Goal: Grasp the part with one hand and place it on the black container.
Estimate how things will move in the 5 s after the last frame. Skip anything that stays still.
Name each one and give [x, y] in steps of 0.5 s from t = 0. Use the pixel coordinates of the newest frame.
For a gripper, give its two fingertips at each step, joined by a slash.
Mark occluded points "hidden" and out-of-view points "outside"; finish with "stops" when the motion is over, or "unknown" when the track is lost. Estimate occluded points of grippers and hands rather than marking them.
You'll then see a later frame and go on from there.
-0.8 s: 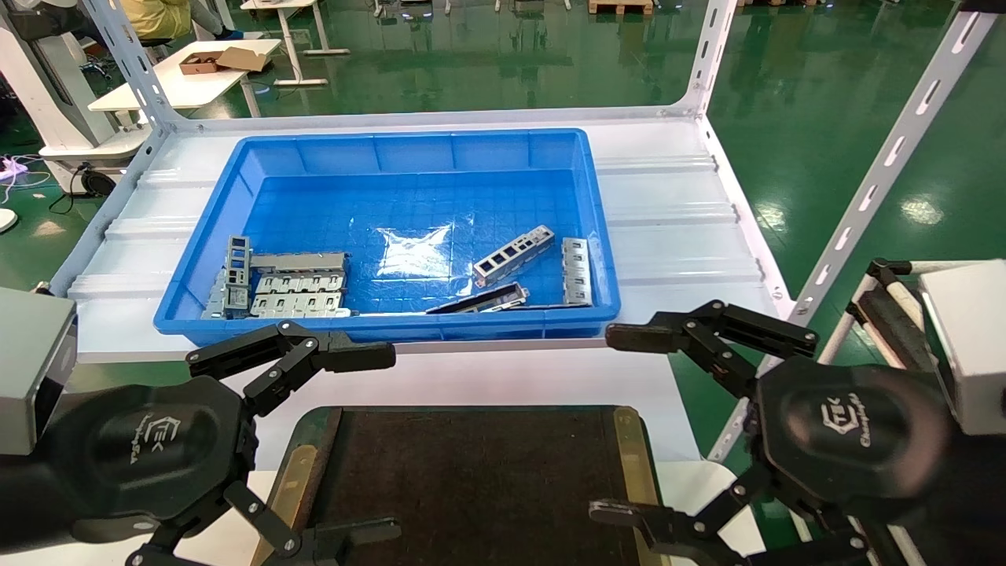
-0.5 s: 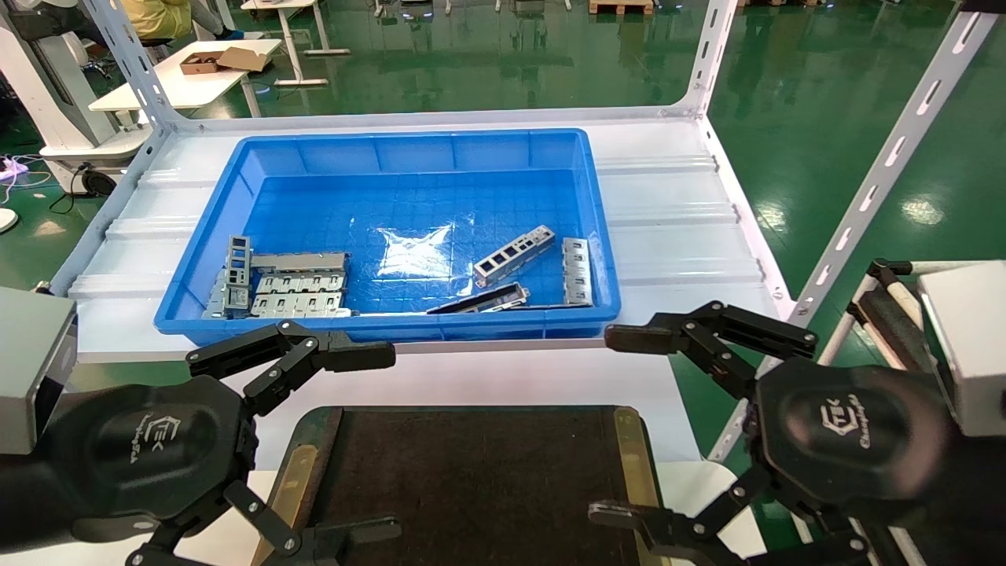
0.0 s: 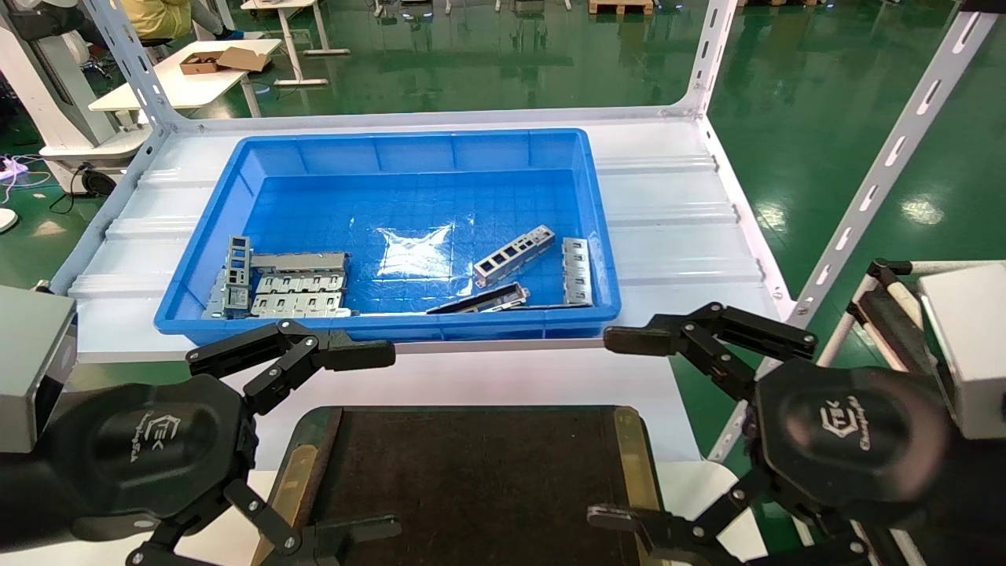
perforated silver metal part: [514, 255] [514, 255] [514, 255] [514, 255] [514, 255] [514, 255] [514, 255] [513, 254] [513, 253] [520, 216] [531, 154]
robot's left gripper: [374, 514]/[373, 373] [375, 506]/[373, 367] [411, 450]/[396, 334] [470, 338]/[440, 261] [509, 277]/[471, 225] [533, 258]/[494, 216] [527, 253]/[486, 217] [520, 263]/[481, 233] [512, 265]/[488, 246] [507, 234]/[497, 226] [523, 181]/[513, 174]
robot's right gripper: [604, 518]/[604, 339] [604, 519]/[604, 339] [604, 519]/[604, 339] [604, 519]/[604, 339] [604, 519]/[604, 339] [604, 519]/[604, 339] [604, 519]/[604, 339] [594, 504]/[596, 348] [577, 467]/[579, 373] [569, 430]/[570, 403] [569, 421]/[569, 412]

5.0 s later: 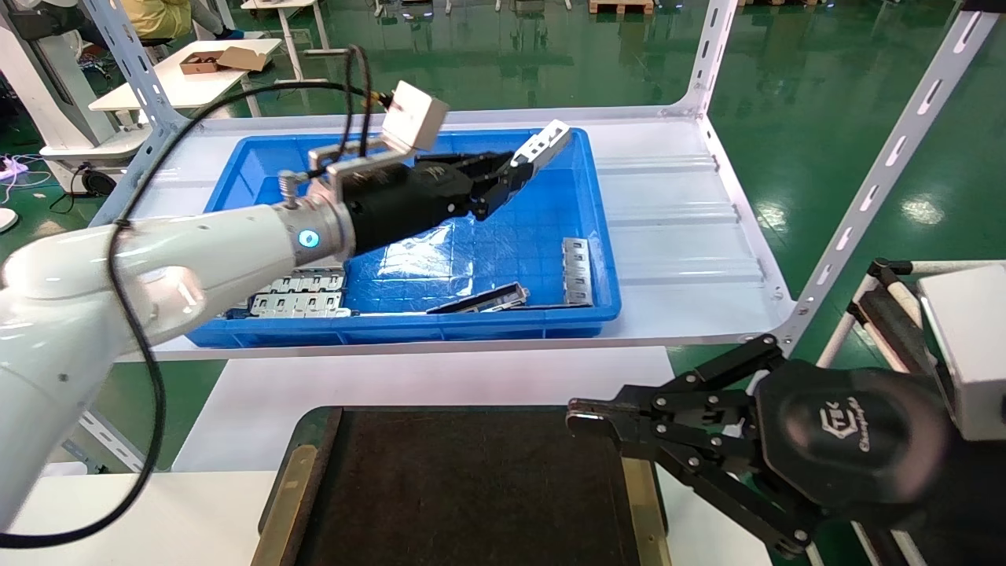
perforated silver metal part: [531, 154] [562, 228] [593, 388] [574, 502] [558, 475] [542, 448] [517, 456] [519, 465] [519, 469] [519, 472] [523, 478]
robot's left gripper: [523, 181]/[513, 174] [539, 230]/[531, 220] [560, 404]/[551, 390] [564, 510]/[554, 499] [550, 483]/[539, 478] [542, 462]/[531, 461] [523, 464]/[512, 465] [521, 474]/[511, 475] [517, 482]/[506, 484] [523, 476]/[509, 478] [551, 459]/[522, 458]
robot's right gripper: [569, 421]/[569, 412] [569, 421]/[569, 412] [569, 421]/[569, 412] [569, 421]/[569, 412] [569, 421]/[569, 412] [569, 421]/[569, 412] [569, 421]/[569, 412] [569, 421]/[569, 412] [569, 421]/[569, 412] [569, 427]/[570, 406] [574, 458]/[576, 380]

